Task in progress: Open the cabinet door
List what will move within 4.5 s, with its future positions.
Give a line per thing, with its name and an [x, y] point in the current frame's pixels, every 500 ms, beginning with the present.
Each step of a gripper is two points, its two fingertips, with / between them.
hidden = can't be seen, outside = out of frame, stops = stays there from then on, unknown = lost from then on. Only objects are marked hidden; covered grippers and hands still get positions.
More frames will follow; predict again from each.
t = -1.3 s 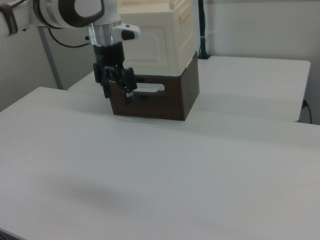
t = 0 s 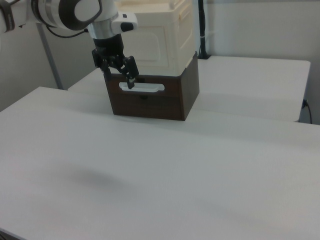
cream cabinet door with orange handle: [135, 47] [135, 47] [135, 47] [135, 47] [135, 47] [135, 47] [135, 48] [133, 51] [139, 56] [146, 61]
gripper: [131, 87]/[111, 80] [124, 73]/[103, 69] [115, 54]/[96, 52] [114, 49]/[99, 48] [113, 45]/[103, 45] [109, 45]/[106, 44] [107, 47]/[104, 46] [102, 56]/[99, 55] [118, 73]/[105, 70] [114, 87]/[97, 82]

